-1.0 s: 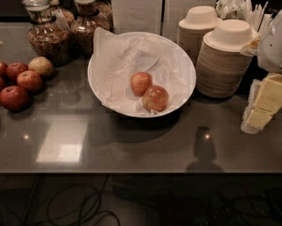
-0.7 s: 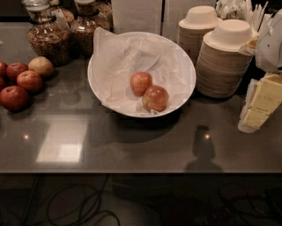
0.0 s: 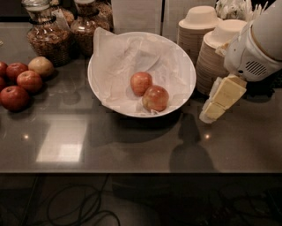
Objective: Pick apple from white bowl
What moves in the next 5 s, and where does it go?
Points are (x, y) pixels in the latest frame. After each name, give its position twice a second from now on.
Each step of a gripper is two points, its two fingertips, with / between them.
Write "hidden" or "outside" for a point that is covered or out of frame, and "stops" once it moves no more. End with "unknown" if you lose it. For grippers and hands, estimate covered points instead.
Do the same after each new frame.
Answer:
robot gripper: (205, 120)/(217, 52) (192, 113)/(207, 47) (182, 109)/(201, 47) (169, 105)/(191, 47) (155, 101)/(176, 46) (147, 100)/(164, 48) (142, 101)/(154, 51) (137, 102)/(146, 54) (132, 103)/(141, 58) (134, 98)/(142, 58) (134, 97)/(143, 59)

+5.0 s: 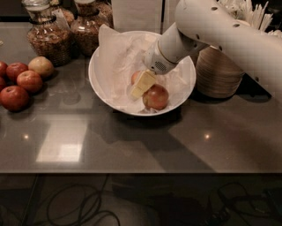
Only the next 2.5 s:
robot gripper: (134, 97)/(143, 59) (137, 90)/(142, 66) (134, 90)/(141, 68) (134, 90)/(141, 68) (135, 89)/(140, 66) (135, 87)/(140, 65)

